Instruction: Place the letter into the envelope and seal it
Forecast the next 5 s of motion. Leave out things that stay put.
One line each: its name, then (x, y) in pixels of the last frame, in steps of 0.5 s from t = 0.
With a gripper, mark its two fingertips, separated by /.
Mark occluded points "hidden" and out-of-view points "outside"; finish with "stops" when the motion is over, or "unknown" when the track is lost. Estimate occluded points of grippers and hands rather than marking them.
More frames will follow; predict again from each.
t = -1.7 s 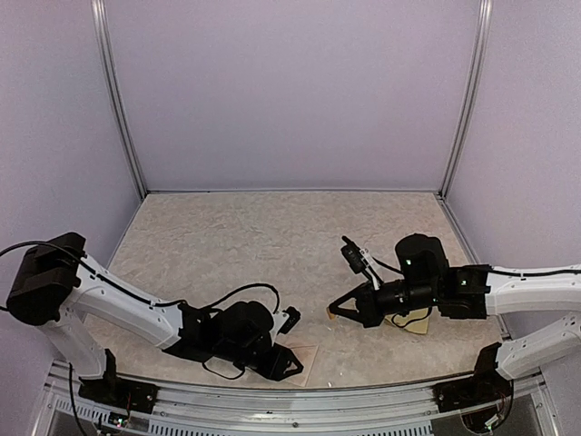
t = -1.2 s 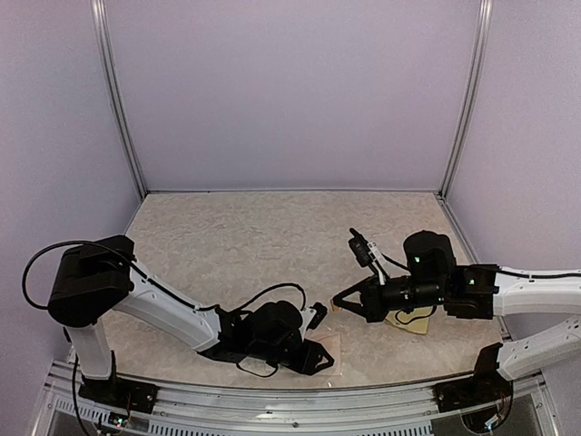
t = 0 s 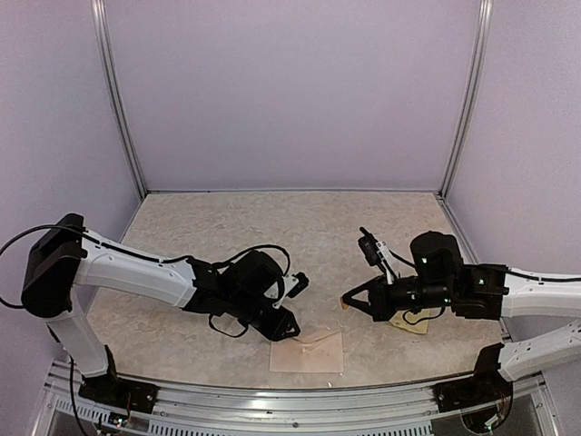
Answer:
round bronze seal sticker: (344, 303) (332, 320) (321, 338) (316, 347) (312, 347) (309, 348) (308, 347) (306, 347) (306, 348) (306, 348) (306, 353)
robot's right gripper: (344, 299)/(344, 299) (334, 316)/(334, 316) (319, 333)/(319, 333) (314, 345)/(314, 345) (308, 340)/(308, 340) (307, 344)/(307, 344) (305, 343)/(305, 342) (301, 342)/(301, 342) (301, 345)/(301, 344) (301, 346)/(301, 346) (300, 350)/(302, 349)

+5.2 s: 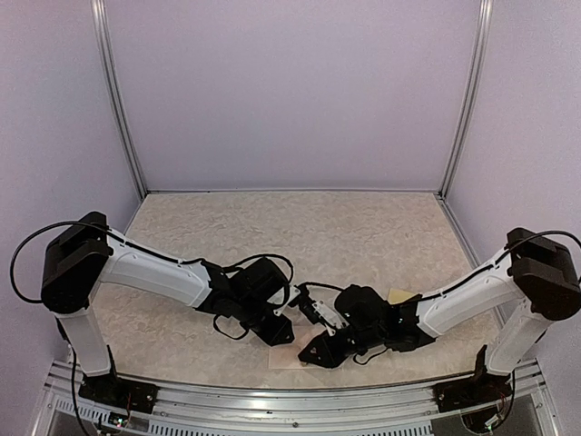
round bronze seal sticker: (306, 357) (309, 347) (311, 345) (309, 346) (305, 349) (303, 349) (302, 350) (302, 350) (302, 350) (300, 350) (297, 353)
robot's right gripper: (300, 358)/(304, 355) (307, 342)/(308, 342) (309, 342)/(310, 342) (305, 339)/(306, 339) (305, 345)/(305, 345) (301, 347)/(301, 347) (295, 353)/(300, 349) (290, 349)/(301, 338) (303, 343)/(304, 343) (300, 350)/(301, 350) (295, 353)/(296, 353)

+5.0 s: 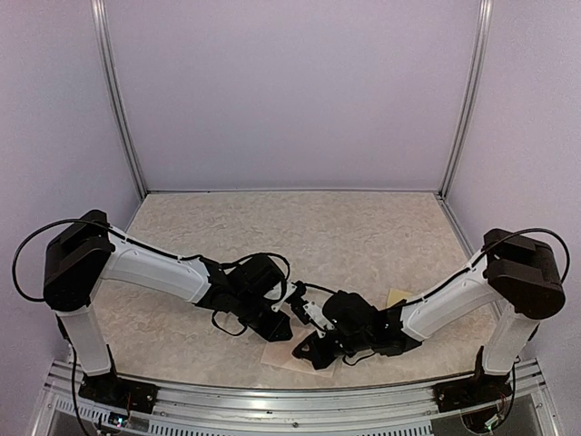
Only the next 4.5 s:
robot's left gripper: (287, 335)/(290, 338) (286, 334)/(291, 337) (276, 310)/(281, 312) (284, 343)/(285, 343) (283, 348)/(284, 348) (283, 348)/(284, 348) (271, 315)/(290, 320) (233, 242)/(257, 239) (139, 236)/(160, 224) (113, 239)/(141, 228)
robot's right gripper: (295, 353)/(296, 353) (292, 357)/(293, 356) (299, 341)/(299, 341) (293, 352)/(293, 352) (288, 357)/(289, 357) (299, 362)/(300, 361) (297, 340)/(317, 326) (323, 271)/(350, 264) (407, 224)/(432, 228) (436, 229)/(465, 232)

